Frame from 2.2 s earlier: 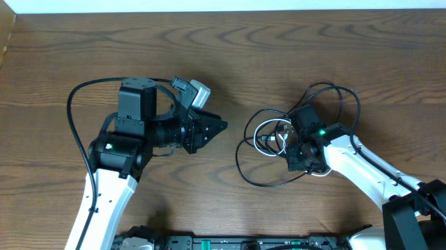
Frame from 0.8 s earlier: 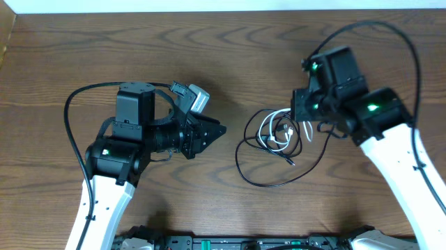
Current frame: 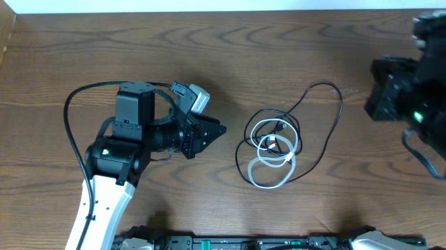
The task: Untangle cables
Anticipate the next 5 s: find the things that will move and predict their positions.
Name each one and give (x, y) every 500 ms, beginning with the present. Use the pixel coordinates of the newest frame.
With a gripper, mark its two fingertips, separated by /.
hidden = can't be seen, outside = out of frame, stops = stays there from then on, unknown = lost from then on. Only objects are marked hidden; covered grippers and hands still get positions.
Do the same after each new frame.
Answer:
white cable: (272, 153) (266, 151) (266, 151) (266, 151) (266, 151) (266, 151) (265, 149) (265, 147) (291, 119) (303, 122) (325, 121)
robot's right gripper: (376, 67)/(376, 67) (333, 86)/(349, 86) (295, 113)/(313, 112) (276, 147)/(292, 146) (272, 152)/(289, 151) (272, 148)/(290, 147) (281, 148)/(281, 148) (283, 140)/(283, 140) (307, 96)/(307, 96) (334, 84)/(334, 84) (357, 80)/(357, 80)

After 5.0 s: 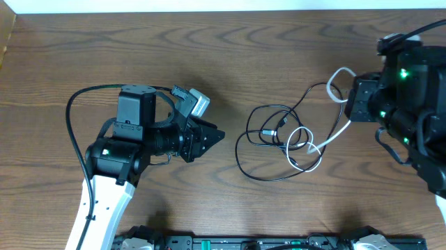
white cable: (325, 121) (326, 118) (325, 120) (321, 118) (316, 114) (311, 110) (265, 112) (261, 110) (262, 108) (283, 106) (304, 104)
robot's left gripper: (218, 128)/(224, 134) (247, 121)/(252, 131) (292, 146)/(287, 163) (309, 136)/(310, 154) (310, 134)/(310, 135) (299, 116)/(300, 118) (262, 86)/(262, 87) (247, 80)/(248, 81) (247, 79)/(248, 80) (248, 80)/(248, 81) (247, 87)/(248, 88)
robot's right gripper: (357, 80)/(357, 80) (359, 80)/(359, 80) (359, 83)/(359, 83) (352, 85)/(352, 85) (351, 85)/(351, 85) (358, 86)/(358, 86) (321, 92)/(350, 90) (272, 124)/(291, 100) (248, 129)/(260, 102) (255, 108)/(255, 108) (332, 88)/(332, 88)

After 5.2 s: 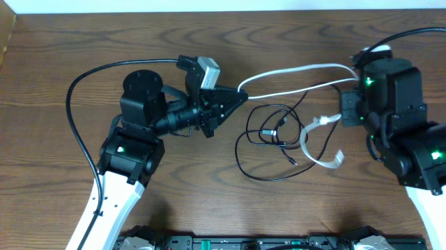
white cable: (313, 103) (338, 105) (370, 110) (398, 127) (401, 156) (399, 172) (397, 176) (397, 176) (397, 176) (397, 176) (382, 153)
long black cable: (290, 135) (290, 135) (290, 135) (293, 137) (300, 144) stops
robot's left gripper: (246, 94)/(247, 95) (237, 94)/(250, 109) (237, 105)/(250, 115) (238, 108)/(251, 118) (235, 107)/(248, 117) (231, 111)/(245, 120) (229, 120)/(243, 128) (228, 123)/(243, 130) (228, 123)/(243, 131) stops
robot's right gripper: (360, 88)/(360, 88) (391, 90)/(391, 90) (423, 94)/(423, 94) outside outside outside (415, 124)/(424, 133) (400, 157)/(409, 167) (395, 166)/(406, 178) (389, 166)/(403, 181) (360, 133)/(360, 133)

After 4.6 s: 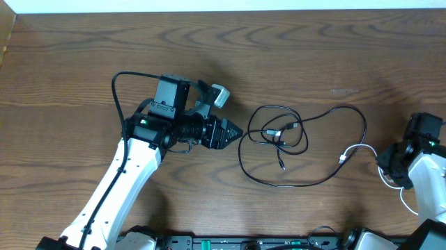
white cable: (397, 176) (378, 147) (350, 117) (355, 106) (421, 122) (431, 165) hidden hidden hidden hidden hidden
robot's right gripper: (388, 166)/(399, 177) (353, 122)/(353, 122) (341, 100)/(341, 100) (384, 100)/(384, 100) (439, 100)/(439, 100) outside outside outside outside outside outside

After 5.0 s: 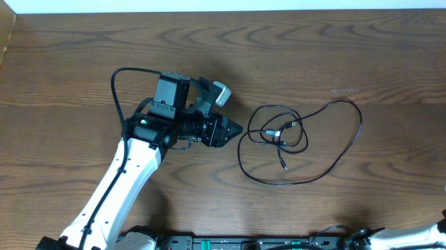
long black cable: (300, 143) (300, 143) (300, 143) (300, 143) (300, 143) (292, 141) (306, 126) (339, 101) (352, 91) stops
short coiled black cable: (279, 130) (279, 130) (279, 130) (279, 130) (279, 130) (278, 129) (283, 126) (293, 122) (297, 121) stops
robot's left gripper: (228, 120)/(242, 130) (227, 122)/(241, 131) (227, 120)/(242, 130) (227, 123)/(242, 130) (227, 124)/(242, 129) (227, 124)/(242, 129) (226, 125)/(242, 130) (237, 131)/(253, 143) (280, 145)/(291, 168) (303, 127)/(314, 154) (314, 141)/(315, 142)
robot's right gripper: outside outside (381, 79)/(411, 90) (356, 110)/(390, 126) (344, 126)/(374, 142) (332, 120)/(350, 126) (325, 128)/(325, 128) (360, 79)/(360, 79) (382, 62)/(382, 62) (371, 68)/(371, 68) (373, 68)/(373, 68)

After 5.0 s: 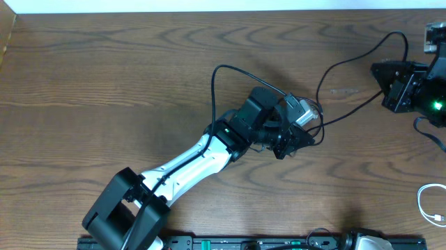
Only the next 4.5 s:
long black cable: (350, 90) (367, 106) (289, 138) (233, 135) (232, 135) (232, 137) (228, 137) (240, 134) (283, 96) (365, 70)
robot's left gripper: (314, 141)/(315, 142) (312, 142)/(313, 143) (265, 112)/(266, 113) (252, 108)/(253, 109) (254, 110)/(255, 111) (255, 111)/(256, 112) (256, 115)/(257, 116) (252, 118)/(257, 127) (248, 128)/(254, 137) (245, 129)/(251, 138)
robot's right gripper: (373, 68)/(373, 68) (407, 81)/(408, 81) (365, 80)/(406, 90) (329, 111)/(356, 92) (302, 135)/(311, 99) (282, 141)/(285, 104) (266, 120)/(267, 113) (276, 106)/(276, 106) (319, 74)/(319, 74) (426, 40)/(426, 40)

